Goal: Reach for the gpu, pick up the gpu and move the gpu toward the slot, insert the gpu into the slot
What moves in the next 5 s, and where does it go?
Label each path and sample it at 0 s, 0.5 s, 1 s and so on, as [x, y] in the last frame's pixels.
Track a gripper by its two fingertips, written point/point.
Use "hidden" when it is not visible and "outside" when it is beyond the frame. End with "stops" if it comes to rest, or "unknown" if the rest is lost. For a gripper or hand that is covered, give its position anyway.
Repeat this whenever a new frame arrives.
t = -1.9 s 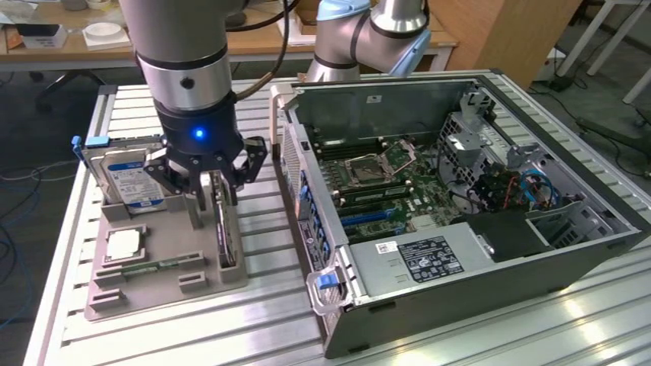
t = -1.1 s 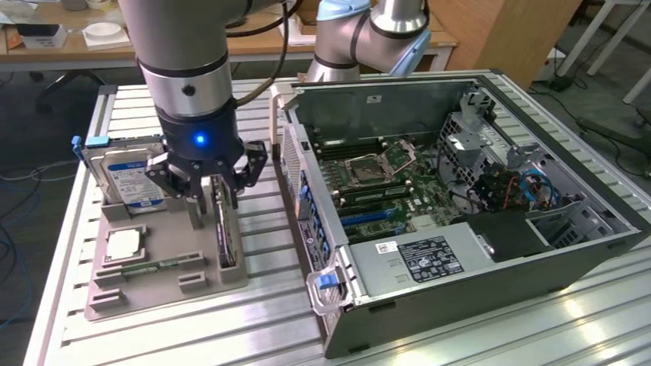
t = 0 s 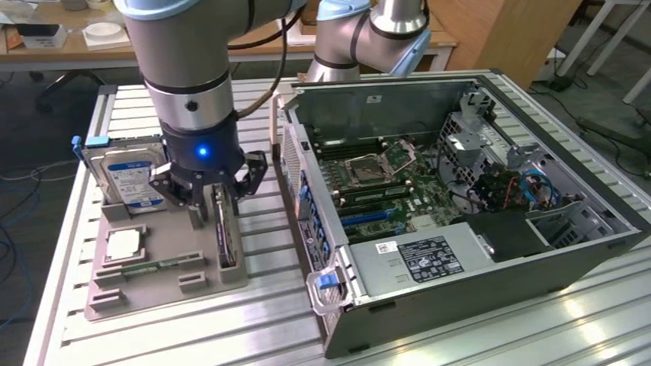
gripper: [235, 215]/[208, 219] [235, 217]/[208, 222] [235, 220]/[209, 224] [235, 223]/[209, 228] stops

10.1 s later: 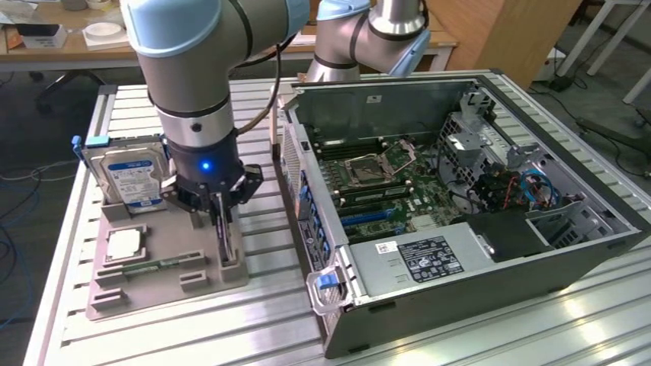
graphics card: [222, 216] [221, 211] [221, 208] [219, 205] [219, 201] [218, 198] [218, 195] [217, 194] [216, 192] [216, 188] [215, 184]
gripper: [228, 221]/[216, 223] [227, 217]/[216, 219] [227, 214]/[215, 216] [226, 210]/[214, 212] [225, 205]/[213, 207] [225, 200]/[213, 202] [224, 197]/[212, 199] [224, 196]/[212, 198] [224, 196]/[211, 198] [223, 193]/[211, 195] [222, 188]/[210, 190]

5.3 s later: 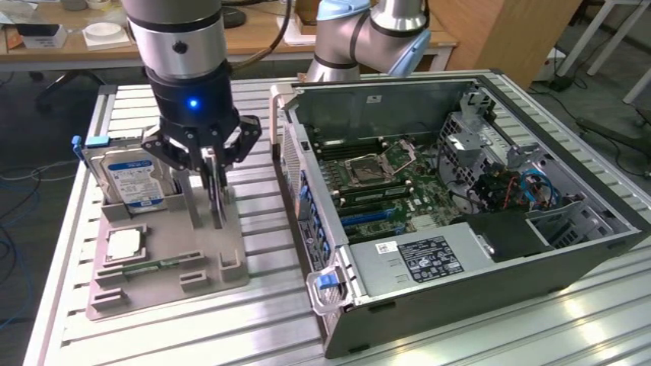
graphics card: [215, 181] [214, 177] [213, 173] [212, 169] [212, 166] [211, 163] [210, 161] [210, 158] [209, 156] stops
gripper: [222, 185]/[209, 187] [221, 182]/[208, 184] [221, 178]/[207, 180] [220, 174]/[207, 176] [220, 171]/[206, 173] [219, 168]/[205, 170] [219, 165]/[205, 167] [218, 163]/[204, 165] [218, 159]/[204, 161] stops

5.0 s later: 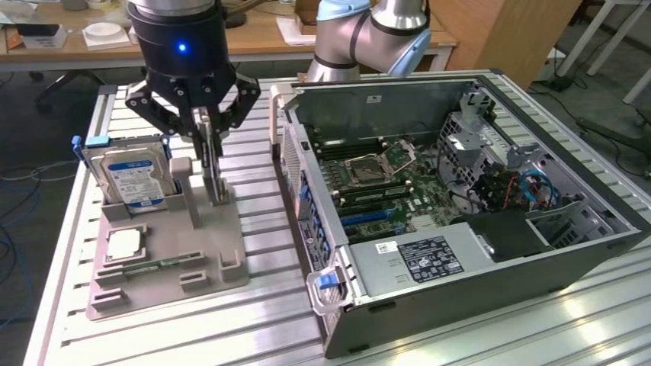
graphics card: [209, 153] [209, 151] [209, 151] [208, 149] [207, 146] [207, 143] [206, 141] [206, 138] [205, 136] [204, 131] [204, 128]
gripper: [217, 156]/[203, 158] [217, 155]/[203, 157] [217, 155]/[203, 157] [217, 153]/[202, 155] [216, 151]/[202, 152] [216, 148]/[201, 150] [215, 146]/[201, 147] [215, 143]/[200, 145] [215, 141]/[200, 142] [214, 137]/[199, 139] [214, 134]/[198, 136]

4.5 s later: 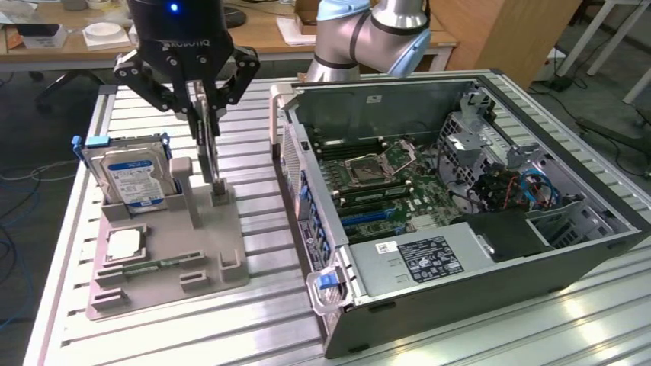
graphics card: [204, 131] [204, 128] [203, 125] [202, 121] [202, 116] [201, 111] [202, 110] [206, 110] [210, 109] [214, 109] [216, 109]
gripper: [214, 137]/[199, 139] [214, 134]/[198, 136] [213, 132]/[198, 133] [213, 128]/[197, 130] [212, 124]/[196, 126] [211, 120]/[195, 121] [212, 118]/[196, 120] [216, 118]/[200, 119] [220, 117]/[205, 119] [224, 117]/[208, 119] [225, 119]/[210, 121]

